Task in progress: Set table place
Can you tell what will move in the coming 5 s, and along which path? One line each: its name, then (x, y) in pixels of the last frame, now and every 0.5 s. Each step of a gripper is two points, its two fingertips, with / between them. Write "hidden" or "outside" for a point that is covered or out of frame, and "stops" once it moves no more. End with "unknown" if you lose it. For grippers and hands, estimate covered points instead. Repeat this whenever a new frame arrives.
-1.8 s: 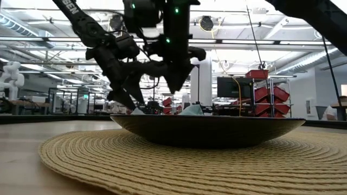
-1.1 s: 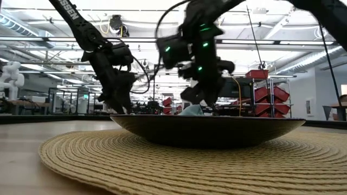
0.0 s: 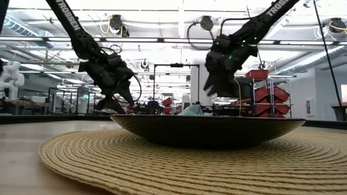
light blue cloth napkin: (173, 115) (173, 115) (173, 115) (173, 115) (175, 114) (177, 113) (175, 112) (179, 110) (181, 108) (181, 110) (178, 110)
robot's left gripper: (126, 113)/(133, 104) (133, 118)/(139, 108) (139, 119)/(146, 107) (138, 121)/(145, 110) (139, 119)/(140, 116) (141, 118)/(141, 118) (152, 109)/(152, 109) (152, 112)/(152, 112) (155, 122)/(155, 122) (154, 121)/(154, 121) (156, 104)/(156, 104)
robot's right gripper: (204, 92)/(207, 97) (196, 94)/(202, 105) (196, 111)/(202, 122) (190, 112)/(194, 121) (191, 115)/(192, 117) (191, 108)/(191, 108) (195, 109)/(195, 109) (182, 95)/(182, 95) (181, 97)/(181, 97) (188, 102)/(188, 102) (191, 103)/(191, 103)

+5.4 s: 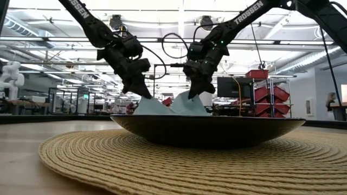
light blue cloth napkin: (175, 108) (175, 99) (174, 93) (171, 92) (168, 83) (167, 82) (167, 82) (170, 90) (175, 100) (172, 110) (172, 116)
robot's left gripper: (150, 98)/(150, 98) (153, 64)/(153, 64) (140, 76)/(140, 76) (142, 68)/(142, 68) (139, 47)/(139, 47) (136, 32)/(136, 32) (135, 37)/(135, 37) (137, 71)/(137, 71) (148, 82)/(148, 82) (140, 103)/(141, 104) (139, 102)/(143, 108)
robot's right gripper: (190, 100)/(190, 100) (190, 70)/(190, 70) (202, 74)/(202, 74) (198, 70)/(198, 70) (199, 50)/(199, 50) (200, 34)/(200, 34) (204, 42)/(204, 42) (207, 71)/(207, 71) (208, 82)/(208, 82) (210, 98)/(214, 98) (201, 100)/(208, 100)

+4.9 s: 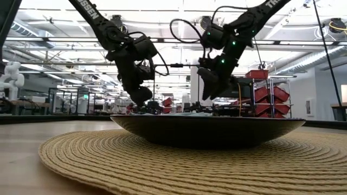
light blue cloth napkin: (172, 116) (172, 116) (172, 116) (173, 116) (173, 116) (173, 116) (173, 116) (181, 112) stops
robot's left gripper: (139, 100)/(143, 106) (149, 106)/(153, 110) (150, 110)/(154, 114) (149, 123)/(152, 127) stops
robot's right gripper: (204, 100)/(211, 100) (194, 96)/(200, 97) (199, 115)/(205, 115) (205, 116)/(213, 117) (198, 114)/(207, 116) (197, 114)/(203, 116) (199, 115)/(199, 115) (196, 108)/(196, 108) (194, 99)/(194, 99) (199, 111)/(199, 112) (206, 113)/(213, 115)

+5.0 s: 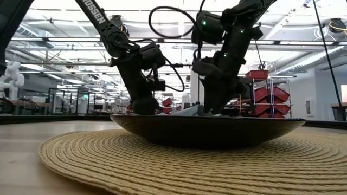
light blue cloth napkin: (183, 114) (183, 114) (183, 114) (183, 114) (183, 114) (183, 113) (184, 111) (190, 108) (194, 100) (197, 107) (196, 108)
robot's left gripper: (151, 122)/(153, 127) (158, 94)/(161, 96) (166, 111)/(169, 113) (167, 118)/(170, 120) (168, 118)/(170, 120) (172, 116)/(174, 119) (168, 120)/(169, 123) (170, 129)/(171, 132) (177, 127)/(179, 130) (178, 127)/(180, 129) (177, 120)/(180, 123)
robot's right gripper: (206, 113)/(213, 115) (213, 113)/(224, 113) (210, 99)/(220, 106) (206, 105)/(218, 115) (200, 105)/(212, 118) (188, 108)/(200, 122) (180, 109)/(186, 114) (183, 97)/(184, 97) (185, 87)/(185, 87) (186, 101)/(186, 102) (185, 108)/(185, 109)

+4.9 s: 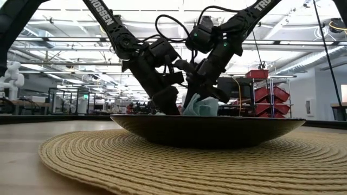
light blue cloth napkin: (196, 108) (196, 108) (197, 106) (198, 111) (192, 110) (187, 108) (173, 111) (162, 114) stops
robot's left gripper: (179, 120)/(181, 122) (169, 101)/(171, 103) (145, 37)/(146, 37) (123, 34)/(123, 32) (115, 38)/(115, 37) (112, 38)/(111, 37) (109, 40)/(109, 38) (108, 44)/(107, 42) (106, 57)/(105, 56) stops
robot's right gripper: (185, 108)/(185, 108) (185, 108)/(185, 108) (187, 102)/(187, 102) (185, 114)/(185, 114) (181, 109)/(181, 109) (174, 111)/(174, 111) (148, 98)/(151, 99) (148, 98)/(158, 101) (165, 104)/(174, 103) (169, 115)/(177, 116) (171, 116)/(172, 116)

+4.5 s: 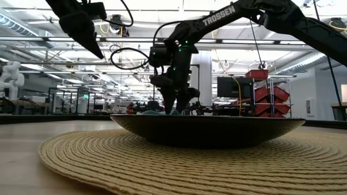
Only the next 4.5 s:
light blue cloth napkin: (162, 114) (160, 112) (158, 111) (154, 109) (146, 109) (141, 110) (136, 110) (133, 112) stops
robot's left gripper: (103, 58)/(102, 58) (103, 58)/(103, 57) (104, 57)/(104, 57) (104, 58)/(103, 57) (104, 57)/(102, 56) (103, 56)/(102, 55) (95, 72)/(93, 71) (101, 70)/(100, 69) (103, 68)/(102, 66) (112, 84)/(113, 85)
robot's right gripper: (169, 115)/(177, 116) (171, 116)/(172, 116) (168, 106)/(168, 106) (155, 102)/(155, 102) (143, 99)/(143, 99) (130, 97)/(138, 103) (140, 102)/(147, 107) (128, 107)/(134, 111) (133, 92)/(139, 96) (163, 114)/(167, 115)

